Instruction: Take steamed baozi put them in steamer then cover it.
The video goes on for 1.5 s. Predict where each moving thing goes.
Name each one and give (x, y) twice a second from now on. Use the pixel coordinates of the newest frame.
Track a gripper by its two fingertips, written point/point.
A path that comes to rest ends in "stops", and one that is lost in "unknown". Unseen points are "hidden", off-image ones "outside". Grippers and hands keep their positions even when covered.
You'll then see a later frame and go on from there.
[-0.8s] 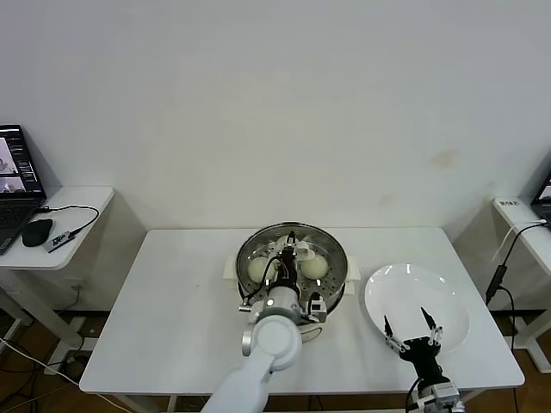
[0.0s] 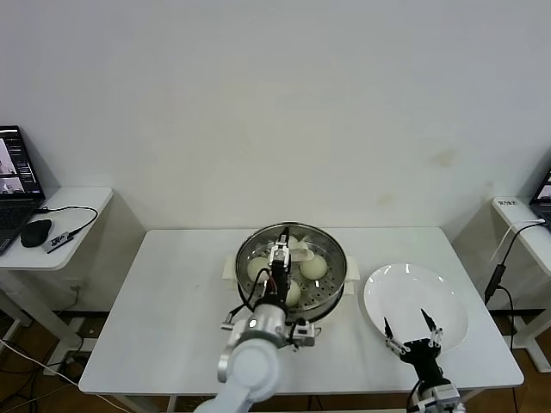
robot's left gripper: (289, 228)/(292, 253) (253, 242)/(270, 269) (177, 282)/(218, 293) (147, 323)/(187, 322)
robot's right gripper: (421, 308)/(386, 315) (426, 310)/(391, 318) (419, 318)/(385, 327) (415, 329)/(381, 338)

